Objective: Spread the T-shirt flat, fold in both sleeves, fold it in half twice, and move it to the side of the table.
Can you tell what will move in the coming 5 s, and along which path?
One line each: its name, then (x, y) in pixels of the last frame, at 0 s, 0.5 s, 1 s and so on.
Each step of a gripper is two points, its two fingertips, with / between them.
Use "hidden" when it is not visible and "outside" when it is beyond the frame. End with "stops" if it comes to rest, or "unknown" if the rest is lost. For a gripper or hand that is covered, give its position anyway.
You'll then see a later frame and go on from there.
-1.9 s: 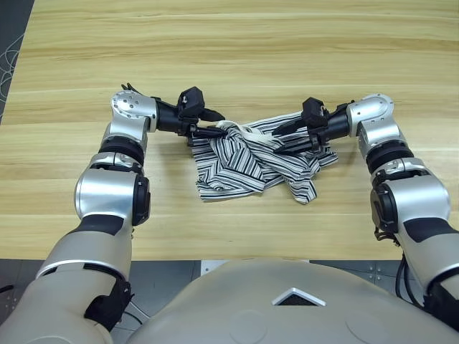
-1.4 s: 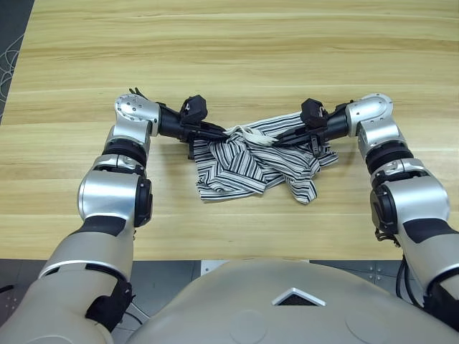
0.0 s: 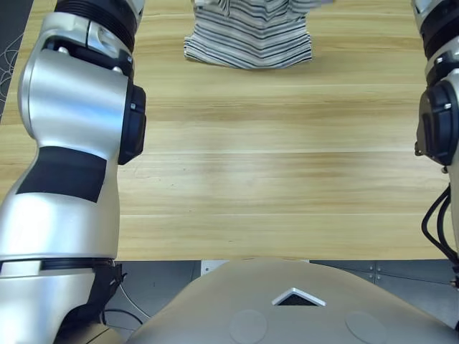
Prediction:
black-and-white striped T-shirt: (251, 16) (260, 27) (250, 76) (247, 119) (246, 145) (247, 145) (249, 144) (252, 144) (254, 145) stops
left gripper: outside outside (205, 108)/(204, 111) (201, 166)/(197, 170) (202, 186)/(196, 193) (204, 164)/(198, 171) (195, 157)/(192, 163) (186, 150)/(186, 156) (175, 151)/(177, 157) (164, 154)/(166, 161) (158, 160)/(160, 166)
right gripper: outside outside (318, 84)/(318, 88) (317, 154)/(321, 162) (309, 180)/(314, 190) (305, 157)/(307, 167) (318, 161)/(321, 170) (332, 164)/(334, 174) (338, 154)/(340, 165) (342, 141)/(344, 153) (343, 134)/(345, 146)

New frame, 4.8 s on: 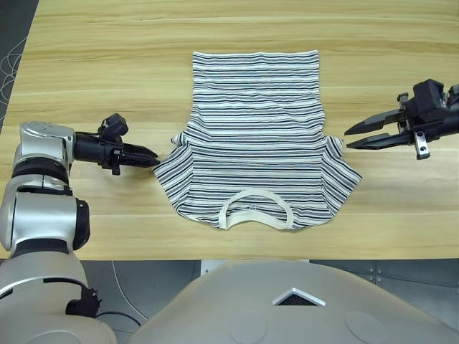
left gripper: (158, 156)/(160, 163) (159, 166)/(161, 171) (161, 175)/(162, 177) (165, 171)/(167, 172) (169, 159)/(170, 161) (192, 159)/(192, 162) (221, 164)/(220, 169) (232, 165)/(230, 171) (214, 114)/(214, 120) (196, 61)/(197, 68) (196, 57)/(197, 65)
right gripper: (344, 133)/(346, 145) (342, 135)/(344, 147) (340, 136)/(342, 149) (338, 137)/(340, 150) (336, 138)/(337, 150) (335, 139)/(337, 151) (333, 141)/(335, 153) (333, 141)/(334, 153) (345, 153)/(346, 163) (356, 167)/(357, 178) (355, 171)/(353, 183)

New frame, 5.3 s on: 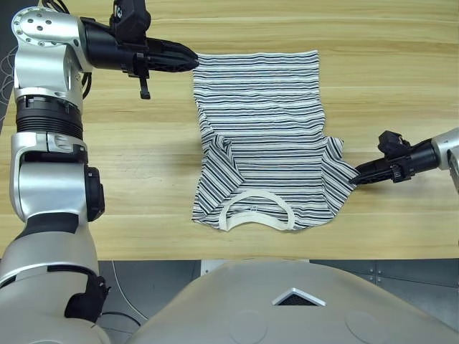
left gripper: (198, 57)/(199, 64) (199, 58)/(200, 65) (202, 62)/(203, 70) (205, 65)/(206, 73) (208, 66)/(209, 74) (210, 89)/(209, 96) (205, 165)/(200, 170) (203, 167)/(199, 175) (184, 186)/(180, 194) (203, 193)/(198, 201) (199, 198)/(195, 207)
right gripper: (352, 171)/(349, 181) (350, 175)/(349, 179) (345, 166)/(345, 169) (322, 164)/(323, 168) (294, 165)/(297, 174) (309, 160)/(312, 171) (344, 177)/(345, 191) (329, 185)/(334, 196) (329, 198)/(337, 209) (312, 196)/(320, 206) (308, 196)/(316, 209)

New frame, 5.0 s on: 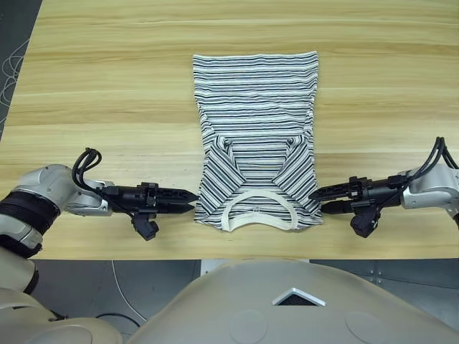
black-and-white striped T-shirt: (257, 140) (257, 140) (257, 140) (257, 140) (257, 132) (257, 123) (259, 130) (260, 143) (260, 143) (259, 125) (258, 114)
left gripper: (199, 198)/(195, 207) (214, 200)/(207, 209) (216, 186)/(211, 193) (214, 185)/(211, 188) (217, 168)/(214, 170) (213, 146)/(211, 149) (213, 162)/(211, 165) (212, 167)/(211, 170) (209, 150)/(207, 154) (201, 108)/(200, 111) (195, 81)/(195, 86)
right gripper: (308, 196)/(316, 209) (303, 198)/(311, 209) (307, 205)/(310, 209) (306, 207)/(309, 210) (307, 186)/(308, 189) (308, 173)/(308, 176) (321, 177)/(322, 181) (331, 180)/(332, 185) (332, 158)/(333, 163) (322, 101)/(323, 105) (314, 66)/(314, 71)

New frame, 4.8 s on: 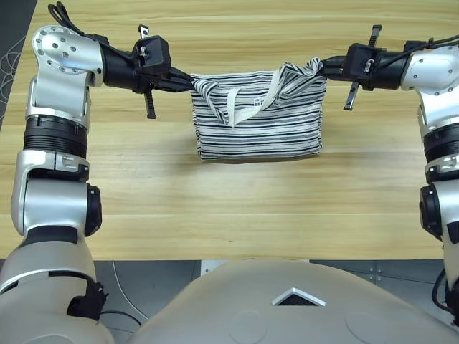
black-and-white striped T-shirt: (259, 115) (257, 113) (256, 111) (255, 110) (255, 110) (255, 110) (255, 111) (249, 125) (242, 139) (240, 144) (240, 143)
left gripper: (196, 82)/(196, 86) (192, 80)/(194, 85) (188, 78)/(192, 85) (206, 81)/(210, 90) (239, 87)/(240, 100) (271, 94)/(270, 110) (263, 112)/(262, 124) (254, 128)/(252, 139) (246, 144)/(241, 154) (242, 150)/(237, 161) (243, 148)/(238, 158)
right gripper: (316, 66)/(316, 70) (312, 65)/(311, 72) (307, 65)/(306, 74) (301, 55)/(298, 64) (293, 40)/(290, 47) (285, 24)/(282, 30) (270, 51)/(270, 57) (257, 84)/(256, 89) (244, 117)/(243, 122) (254, 104)/(254, 110) (237, 110)/(239, 117)

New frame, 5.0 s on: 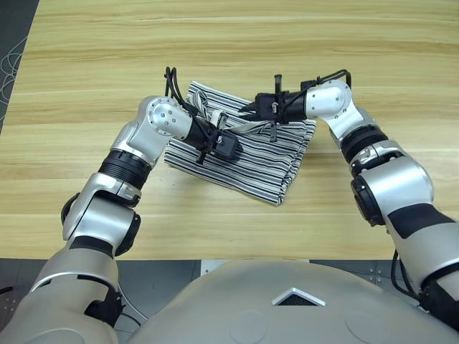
black-and-white striped T-shirt: (240, 143) (239, 148) (240, 148) (240, 148) (240, 148) (229, 128) (229, 128) (229, 129) (219, 134) stops
left gripper: (243, 148)/(238, 158) (243, 154)/(238, 164) (245, 153)/(240, 164) (252, 132)/(247, 145) (202, 140)/(199, 151) (222, 80)/(221, 90) (209, 93)/(207, 111) (195, 105)/(194, 132) (176, 126)/(167, 141) (152, 140)/(140, 151) (182, 151)/(171, 163)
right gripper: (237, 110)/(239, 117) (236, 138)/(237, 141) (235, 102)/(235, 106) (263, 64)/(264, 70) (283, 89)/(284, 95) (268, 139)/(269, 143) (292, 137)/(293, 151) (315, 134)/(317, 160) (299, 159)/(306, 176) (285, 158)/(294, 173) (274, 161)/(281, 178)

